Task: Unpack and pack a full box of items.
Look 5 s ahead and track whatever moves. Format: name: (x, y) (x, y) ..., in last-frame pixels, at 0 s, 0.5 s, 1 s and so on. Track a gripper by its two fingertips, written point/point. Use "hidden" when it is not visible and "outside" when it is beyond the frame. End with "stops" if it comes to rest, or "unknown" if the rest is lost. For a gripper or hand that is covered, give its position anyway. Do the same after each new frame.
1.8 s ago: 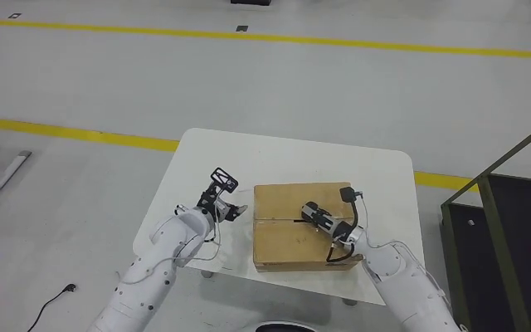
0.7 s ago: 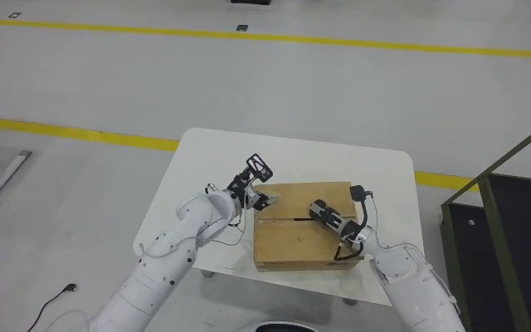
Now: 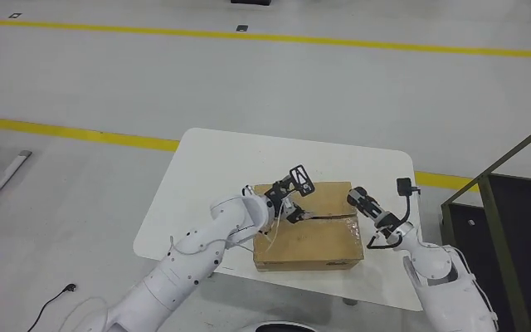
robot's left gripper: (290, 174)/(314, 217) (301, 173)/(325, 219) (234, 177)/(266, 215) (217, 181)/(251, 217) stops
robot's right gripper: (348, 191)/(348, 191) (355, 189)/(355, 189) (330, 212)/(337, 215) (303, 228)/(323, 218) (300, 233)/(320, 223) (301, 238)/(319, 227) (303, 237)/(308, 234) (302, 232)/(303, 232) (314, 209)/(314, 209) (332, 202)/(332, 201) (340, 206)/(340, 206)

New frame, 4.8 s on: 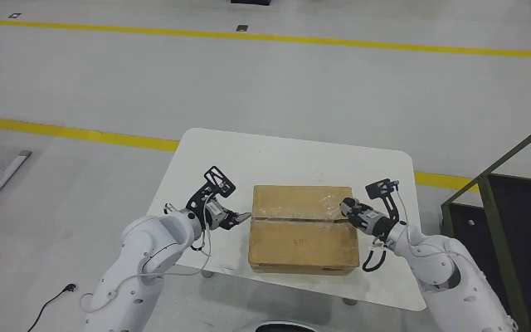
robot's left gripper: (217, 181)/(251, 217) (219, 182)/(253, 219) (237, 181)/(268, 221) (255, 179)/(283, 219) (276, 201)/(279, 205) (277, 199)/(277, 199) (280, 205)/(281, 205) (280, 212)/(280, 212) stops
robot's right gripper: (339, 205)/(339, 205) (338, 208)/(338, 208) (339, 208)/(339, 207) (343, 209)/(343, 209) (342, 209)/(342, 208) (341, 203)/(341, 203) (344, 211)/(344, 211) (343, 212)/(344, 211) (357, 199)/(380, 191) (335, 189)/(339, 191) (328, 206)/(328, 206)

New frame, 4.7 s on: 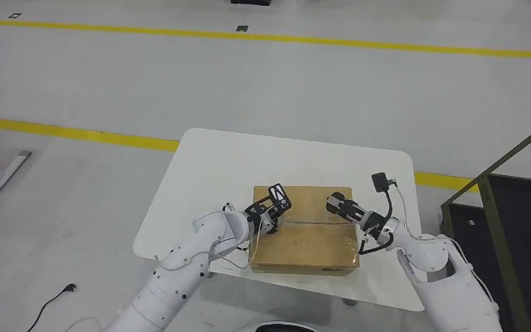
robot's right gripper: (326, 198)/(326, 198) (336, 205)/(336, 205) (366, 190)/(369, 193) (354, 209)/(361, 215) (356, 213)/(356, 214) (361, 208)/(361, 208) (368, 218)/(368, 218) (366, 209)/(372, 216) (352, 210)/(355, 213) (355, 209)/(356, 209) (360, 213)/(360, 213)

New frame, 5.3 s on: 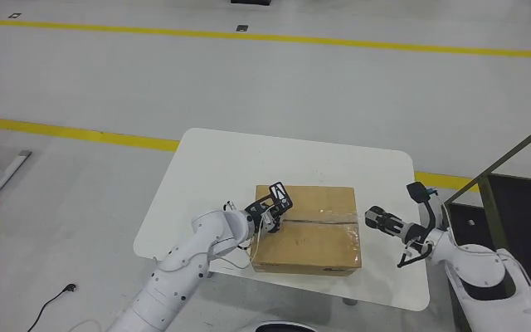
robot's left gripper: (284, 212)/(284, 212) (272, 196)/(292, 232) (271, 190)/(294, 233) (270, 187)/(294, 230) (266, 184)/(291, 226) (266, 183)/(291, 226) (256, 178)/(284, 219) (220, 172)/(256, 208) stops
robot's right gripper: (364, 213)/(364, 213) (367, 220)/(367, 220) (366, 224)/(366, 224) (367, 225)/(367, 225) (362, 227)/(362, 227) (360, 218)/(378, 224) (375, 204)/(393, 210) (327, 201)/(327, 201) (305, 212)/(305, 212) (319, 202)/(319, 202) (332, 202)/(332, 202)

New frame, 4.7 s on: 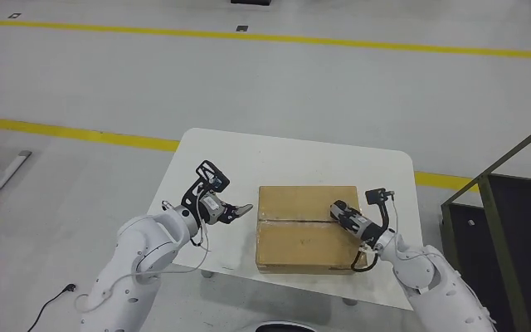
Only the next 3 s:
brown cardboard box: (310, 230) (310, 230) (310, 230) (310, 230) (310, 230) (310, 230) (299, 231)
robot's right gripper: (329, 206)/(329, 206) (317, 201)/(317, 201) (288, 219)/(288, 219) (321, 200)/(321, 200) (343, 200)/(343, 200) (371, 205)/(371, 205) (359, 204)/(359, 204)

